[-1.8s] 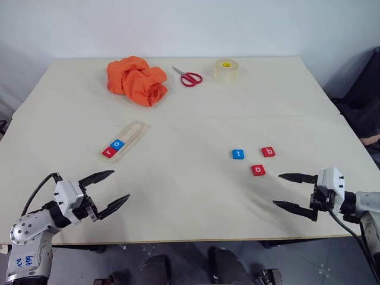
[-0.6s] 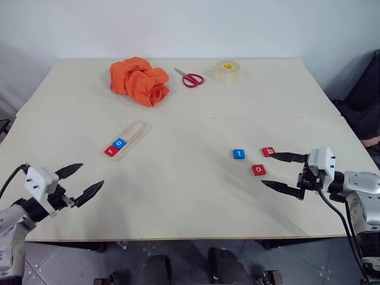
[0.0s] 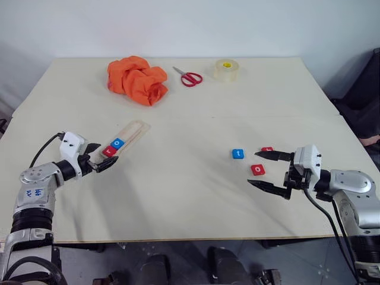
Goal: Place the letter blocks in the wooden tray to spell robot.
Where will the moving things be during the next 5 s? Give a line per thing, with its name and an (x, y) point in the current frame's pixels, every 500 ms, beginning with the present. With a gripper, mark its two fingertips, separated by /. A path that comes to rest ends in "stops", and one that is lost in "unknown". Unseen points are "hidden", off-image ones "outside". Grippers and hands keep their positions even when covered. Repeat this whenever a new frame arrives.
wooden tray: (125, 141) (128, 141) (149, 147) (191, 167) (210, 184) (210, 188) stops
red letter r block: (109, 151) (112, 151) (130, 155) (167, 169) (185, 183) (186, 186) stops
blue letter o block: (118, 144) (121, 143) (141, 149) (181, 166) (199, 182) (199, 186) stops
red letter b block: (268, 152) (268, 152) (270, 152) (271, 153) (271, 153) (272, 153) (273, 154) (272, 153) (271, 153) (272, 153) (271, 161)
left gripper: (101, 144)/(119, 157) (106, 145)/(122, 157) (128, 148)/(139, 164) (169, 159)/(173, 182) (186, 173)/(188, 197) (174, 170)/(176, 196) (153, 162)/(156, 188) (158, 165)/(159, 192) (160, 165)/(160, 192) (165, 169)/(164, 198) (161, 170)/(160, 199)
right gripper: (254, 153)/(247, 180) (254, 152)/(247, 178) (256, 156)/(249, 183) (261, 163)/(256, 192) (267, 160)/(260, 188) (273, 158)/(261, 182) (283, 164)/(263, 179) (296, 170)/(271, 181) (301, 166)/(274, 175) (291, 152)/(267, 157) (284, 158)/(265, 162)

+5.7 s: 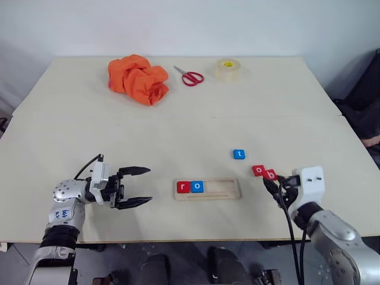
red letter b block: (270, 176) (269, 186) (263, 188) (263, 187) (260, 184) (237, 174) (214, 183) (210, 184) stops
left gripper: (151, 170)/(153, 198) (144, 180)/(144, 209) (145, 183)/(145, 211) (150, 184)/(149, 214) (151, 188)/(150, 218) (153, 185)/(153, 215) (154, 190)/(154, 221) (156, 192)/(157, 223) (155, 190)/(156, 222) (155, 187)/(156, 217) (155, 186)/(156, 217)
right gripper: (277, 176)/(263, 178) (279, 187)/(262, 189) (278, 182)/(256, 195) (272, 174)/(261, 193) (260, 177)/(255, 189) (237, 166)/(234, 181) (211, 176)/(212, 190) (207, 176)/(208, 190) (202, 174)/(205, 194) (202, 174)/(204, 195) (204, 191)/(204, 195)

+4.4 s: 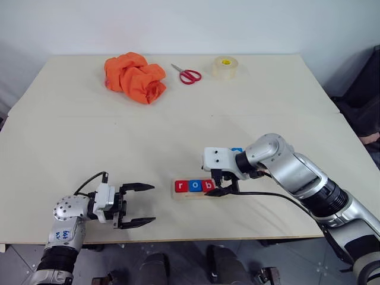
left gripper: (155, 187)/(156, 218) (155, 186)/(156, 216) (155, 187)/(156, 218) (155, 186)/(157, 217) (155, 185)/(156, 216) (154, 183)/(155, 214) (153, 177)/(154, 206) (153, 172)/(155, 200) (154, 175)/(155, 204) (155, 181)/(156, 211) (153, 188)/(154, 219)
right gripper: (202, 168)/(204, 194) (204, 191)/(204, 195) (206, 190)/(206, 192) (213, 184)/(213, 186) (211, 182)/(211, 184) (223, 175)/(221, 183) (268, 167)/(256, 186) (299, 182)/(280, 199) (286, 170)/(265, 184) (271, 159)/(248, 169) (261, 167)/(246, 169)

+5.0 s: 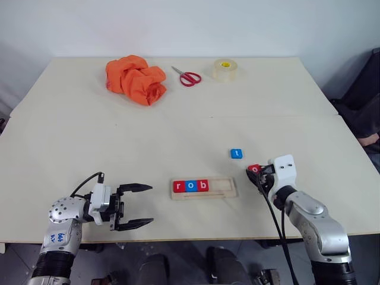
red letter o block: (254, 170) (261, 183) (262, 188) (262, 188) (260, 186) (258, 175) (229, 173) (215, 180) (213, 183) stops
left gripper: (153, 188)/(154, 219) (154, 182)/(154, 213) (156, 179)/(156, 210) (157, 180)/(158, 210) (155, 183)/(157, 213) (154, 184)/(156, 215) (153, 183)/(155, 214) (142, 180)/(145, 211) (140, 181)/(143, 212) (142, 182)/(145, 212) (144, 179)/(147, 210)
right gripper: (261, 167)/(246, 169) (268, 180)/(254, 183) (269, 185)/(249, 182) (267, 170)/(257, 190) (262, 175)/(258, 192) (260, 169)/(257, 182) (230, 166)/(228, 180) (216, 172)/(216, 186) (212, 174)/(214, 190) (209, 173)/(212, 196) (217, 154)/(215, 181)

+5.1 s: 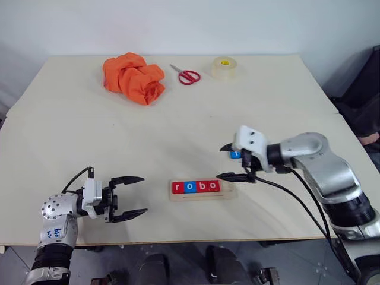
blue letter t block: (236, 154) (233, 153) (233, 153) (233, 153) (236, 156) (246, 166) (256, 175) (261, 180) (261, 180) (262, 177) (243, 179)
left gripper: (144, 179)/(148, 209) (150, 175)/(153, 204) (149, 177)/(153, 207) (149, 182)/(153, 212) (148, 183)/(153, 213) (147, 183)/(151, 214) (147, 183)/(150, 214) (147, 183)/(150, 214) (151, 180)/(154, 210) (150, 182)/(154, 213) (149, 183)/(155, 213)
right gripper: (220, 150)/(216, 176) (284, 167)/(269, 189) (267, 155)/(249, 171) (246, 149)/(227, 157) (242, 155)/(225, 159) (251, 164)/(237, 167) (261, 173)/(248, 175) (266, 176)/(250, 176) (267, 166)/(256, 188) (261, 170)/(258, 183) (242, 172)/(240, 186)

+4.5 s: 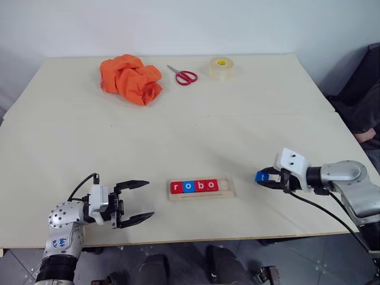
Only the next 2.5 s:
blue letter t block: (262, 177) (243, 179) (225, 182) (222, 183) stops
right gripper: (261, 170)/(258, 183) (242, 172)/(240, 186) (222, 175)/(222, 189) (219, 176)/(219, 190) (217, 173)/(218, 191) (216, 168)/(217, 194)

